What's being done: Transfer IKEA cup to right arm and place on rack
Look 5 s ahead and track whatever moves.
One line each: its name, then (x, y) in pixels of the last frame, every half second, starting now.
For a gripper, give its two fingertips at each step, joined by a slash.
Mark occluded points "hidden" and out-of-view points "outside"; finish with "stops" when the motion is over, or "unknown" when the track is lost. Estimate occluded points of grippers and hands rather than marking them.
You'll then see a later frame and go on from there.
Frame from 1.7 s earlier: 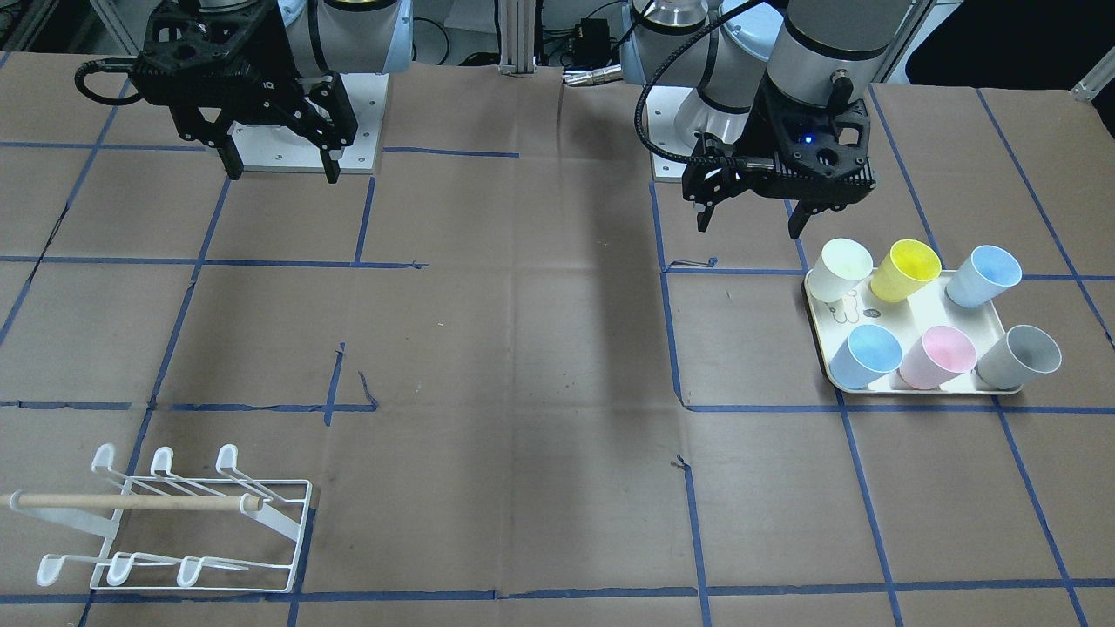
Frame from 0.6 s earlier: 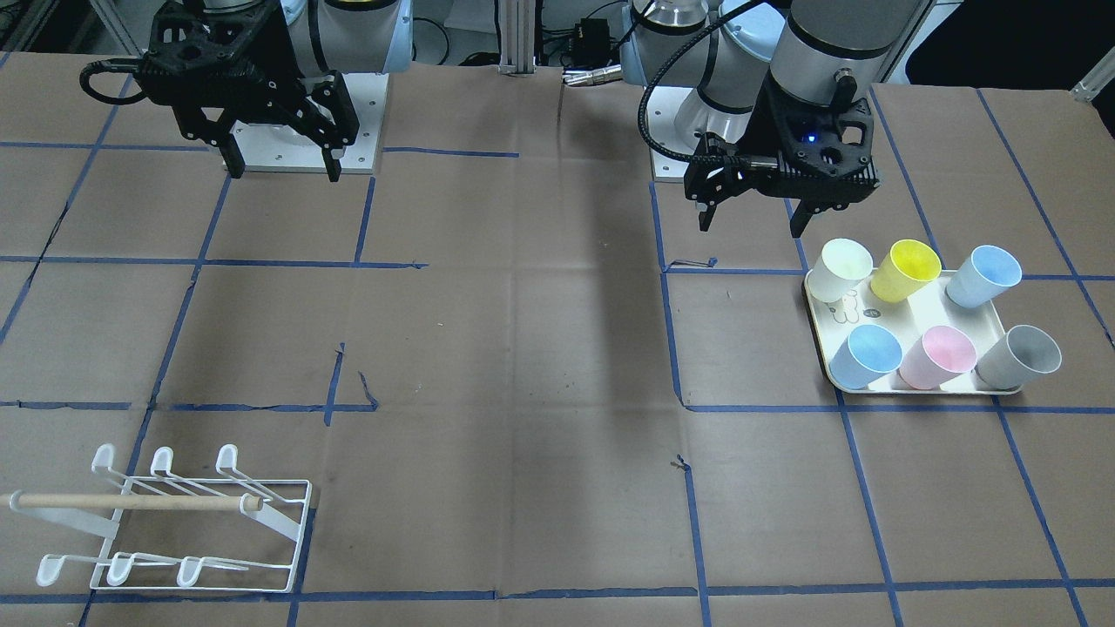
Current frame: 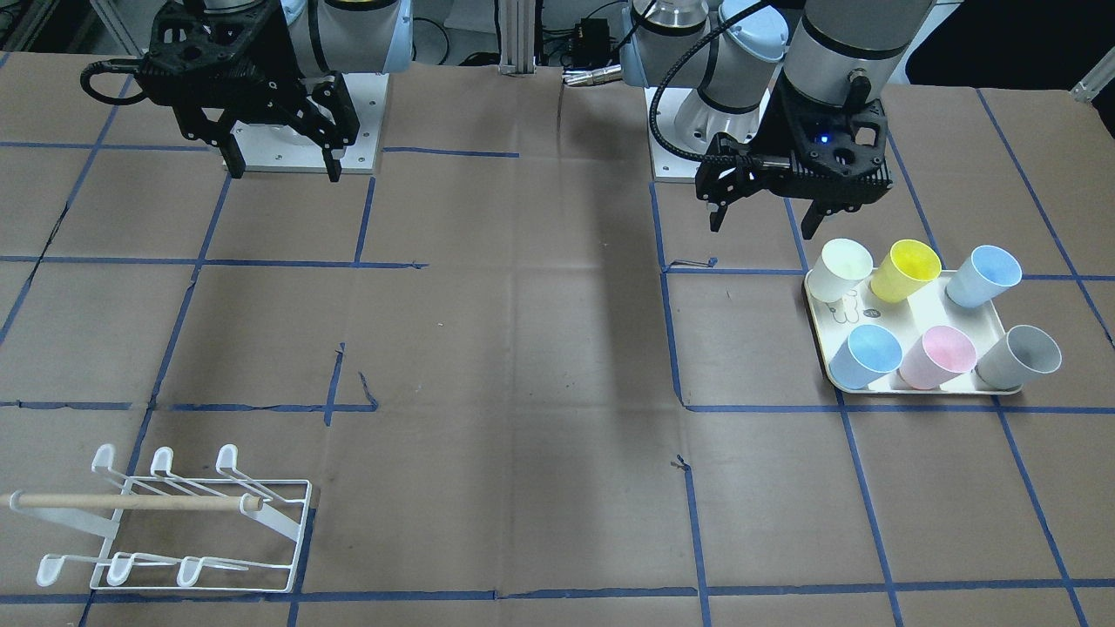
light blue cup: (864, 357) (864, 357) (864, 357) (864, 357) (864, 357) (864, 357) (864, 357) (863, 357) (869, 353) (888, 340) (907, 328)
robot's left gripper: (832, 241)/(749, 234) (891, 246)/(814, 241) (949, 245)/(878, 242) (933, 276)/(866, 273) (905, 307)/(842, 305) (880, 329)/(822, 328) (872, 336)/(815, 335) (875, 339)/(818, 337) (870, 341)/(820, 340) (853, 343)/(843, 343) (869, 333)/(867, 333)
robot's right gripper: (332, 176)/(244, 174) (332, 176)/(244, 174) (332, 178)/(245, 175) (332, 179)/(245, 177) (332, 180)/(245, 177) (331, 179)/(244, 177) (332, 177)/(245, 174) (336, 169)/(251, 167) (337, 169)/(253, 166) (338, 174)/(254, 170) (327, 210)/(247, 198)

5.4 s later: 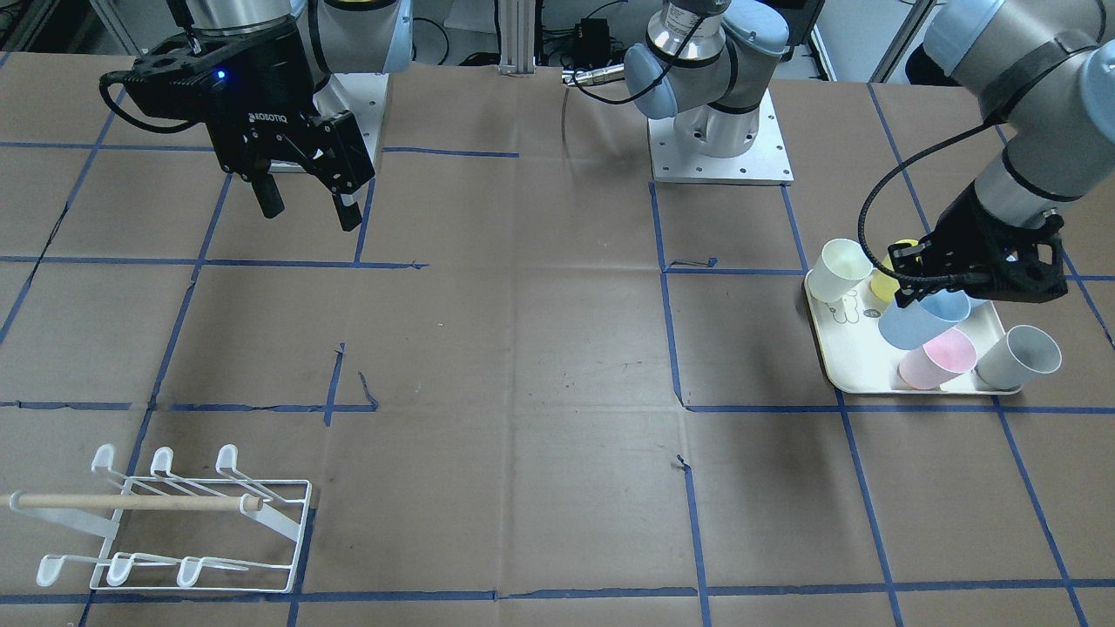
light blue cup: (922, 319) (889, 350) (857, 382) (776, 387) (655, 360) (574, 330) (523, 299) (507, 283) stops
robot's left gripper: (901, 302)/(900, 302) (921, 290)/(919, 290) (874, 346)/(872, 346) (755, 359)/(753, 357) (647, 316)/(646, 314) (577, 302)/(576, 301) (519, 262)/(518, 260) (511, 252)/(510, 250) stops
robot's right gripper: (349, 226)/(279, 215) (361, 242)/(325, 231) (407, 209)/(397, 214) (450, 158)/(450, 176) (454, 150)/(455, 169) (456, 183)/(456, 193) (456, 211)/(457, 217) (457, 235)/(457, 235) (458, 255)/(459, 252) (470, 267)/(467, 261) (491, 282)/(484, 274)

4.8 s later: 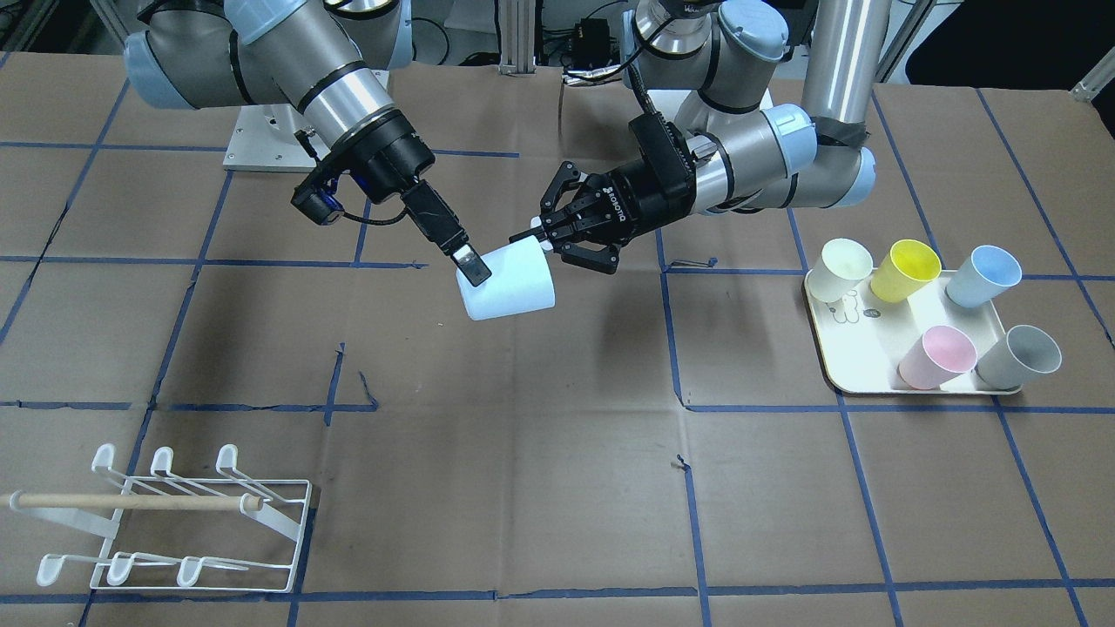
light blue cup: (507, 280) (507, 280) (507, 280) (507, 280) (508, 279) (509, 279) (467, 309) (422, 342) (314, 414) (217, 493) (160, 557)
robot's left gripper: (511, 250)/(510, 249) (511, 249)/(510, 248) (511, 249)/(510, 247) (510, 248)/(510, 246) (513, 253)/(508, 242) (524, 266)/(505, 223) (599, 291)/(559, 218) (658, 331)/(610, 259) (710, 443)/(642, 391) (714, 465)/(639, 442) (752, 367)/(676, 356)
robot's right gripper: (483, 277)/(477, 270) (500, 283)/(491, 275) (510, 283)/(499, 275) (515, 285)/(506, 278) (516, 284)/(507, 278) (516, 283)/(507, 278) (517, 294)/(507, 289) (462, 334)/(448, 334) (346, 402)/(308, 410) (206, 514)/(129, 525) (185, 599)/(102, 613)

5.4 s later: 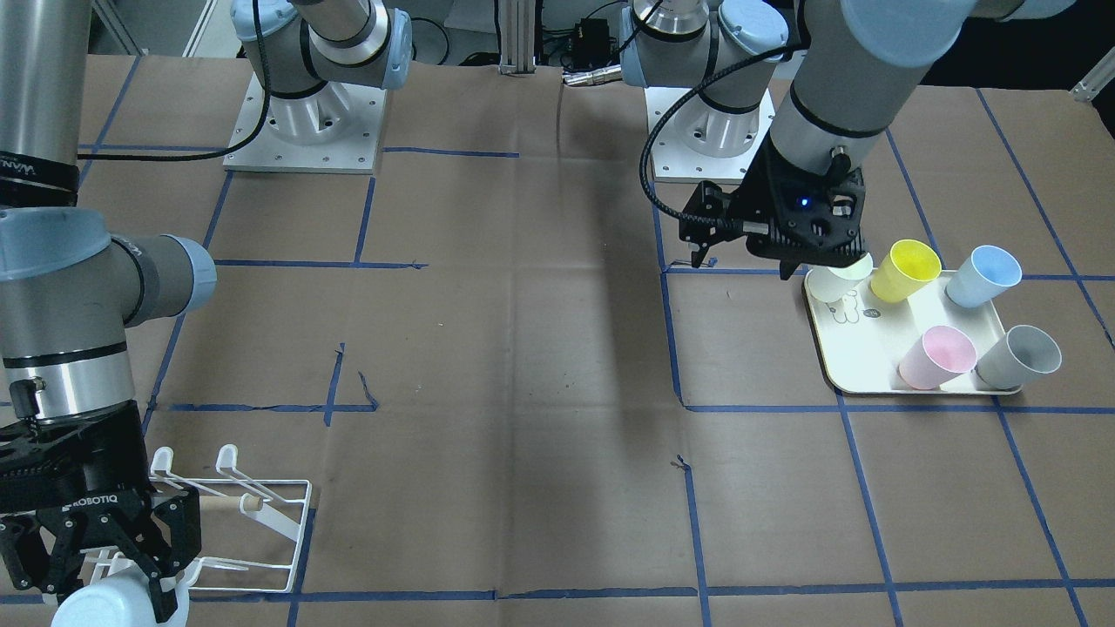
light blue cup: (118, 604) (143, 598) (172, 586) (200, 572) (209, 576) stops
white cup: (838, 270) (838, 270) (838, 270) (838, 270) (838, 270) (838, 270) (838, 270) (838, 270) (838, 270) (859, 269) (899, 267)
robot's left gripper: (777, 277)/(698, 267) (779, 227)/(700, 216) (779, 208)/(706, 198) (840, 193)/(776, 187) (894, 204)/(831, 201) (885, 239)/(825, 237) (854, 258)/(798, 256) (846, 260)/(793, 258) (835, 262)/(806, 261) (826, 262)/(826, 262) (874, 251)/(873, 251)
robot's right gripper: (163, 616)/outside (182, 604)/(108, 613) (209, 584)/(140, 593) (225, 573)/(133, 585) (217, 575)/(121, 589) (208, 549)/(101, 568) (227, 462)/(140, 472) (287, 358)/(254, 366) (328, 307)/(332, 323) (343, 300)/(356, 314) (348, 308)/(360, 318)

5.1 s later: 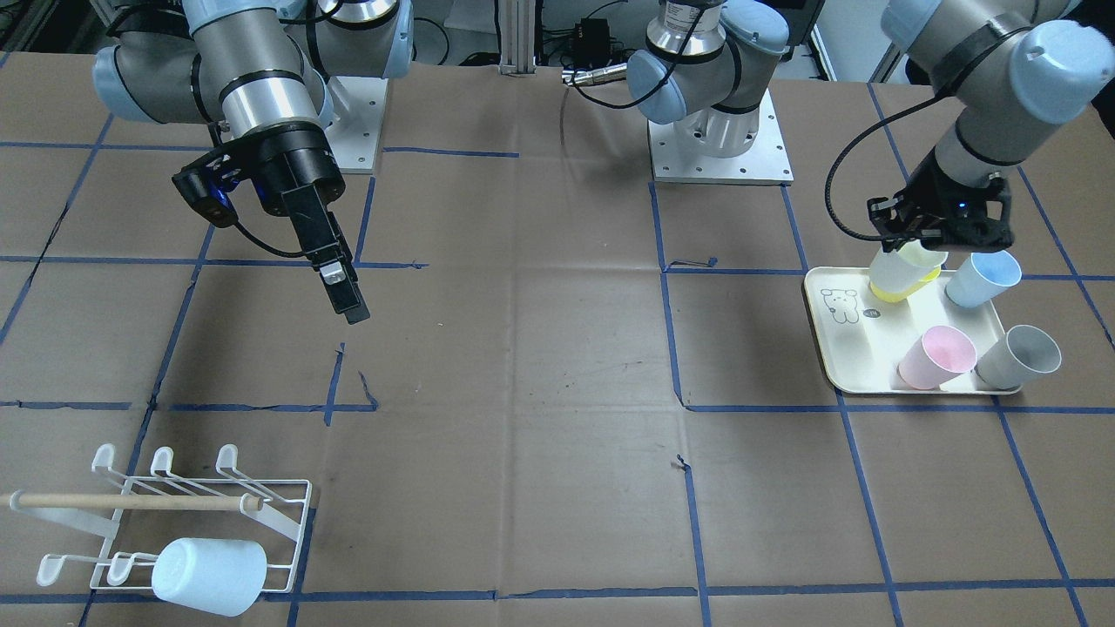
white cup: (906, 266) (908, 318) (909, 369) (911, 421) (769, 423) (657, 381) (582, 356) (535, 341) (513, 327) stops
robot's left gripper: (886, 247)/(885, 247) (958, 233)/(957, 233) (960, 297)/(959, 297) (905, 380)/(903, 379) (769, 381)/(768, 380) (650, 336)/(649, 334) (581, 318)/(581, 317) (549, 301)/(548, 299) (525, 290)/(524, 288) stops
robot's right gripper: (348, 309)/(360, 319) (352, 311)/(363, 320) (366, 308)/(376, 317) (394, 304)/(400, 313) (398, 307)/(404, 314) (396, 309)/(402, 317) (395, 310)/(401, 317) (396, 316)/(403, 321) (407, 316)/(411, 321) (438, 309)/(435, 316) (469, 300)/(462, 305)

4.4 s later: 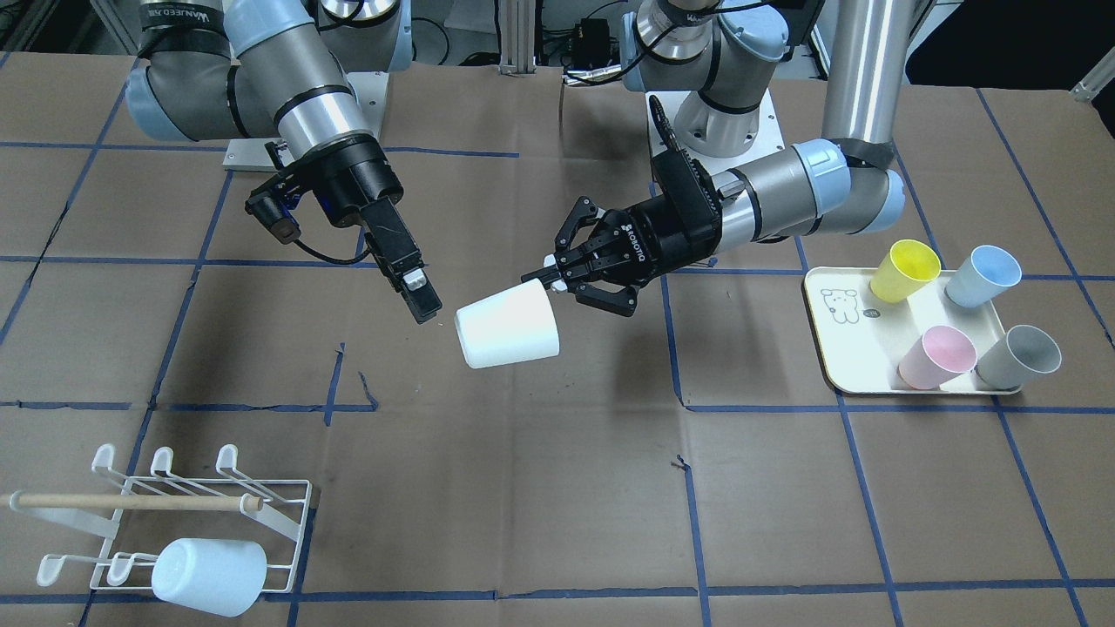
white cup: (507, 326) (507, 325) (507, 324) (507, 324) (507, 324) (507, 324) (508, 324) (509, 323) (509, 323) (506, 325) (459, 344)
robot's left gripper: (522, 289)/(522, 288) (522, 288)/(521, 286) (521, 287)/(521, 286) (522, 287)/(521, 286) (522, 287)/(521, 285) (522, 286)/(521, 284) (522, 286)/(521, 285) (522, 287)/(521, 285) (530, 302)/(516, 267) (569, 320)/(534, 242) (662, 340)/(616, 263)
robot's right gripper: (430, 311)/(428, 318) (463, 302)/(457, 307) (479, 296)/(471, 303) (484, 317)/(476, 319) (497, 339)/(486, 338) (503, 347)/(491, 345) (510, 347)/(498, 344) (515, 349)/(505, 347) (515, 349)/(505, 347) (515, 349)/(505, 348) (483, 366)/(476, 363)

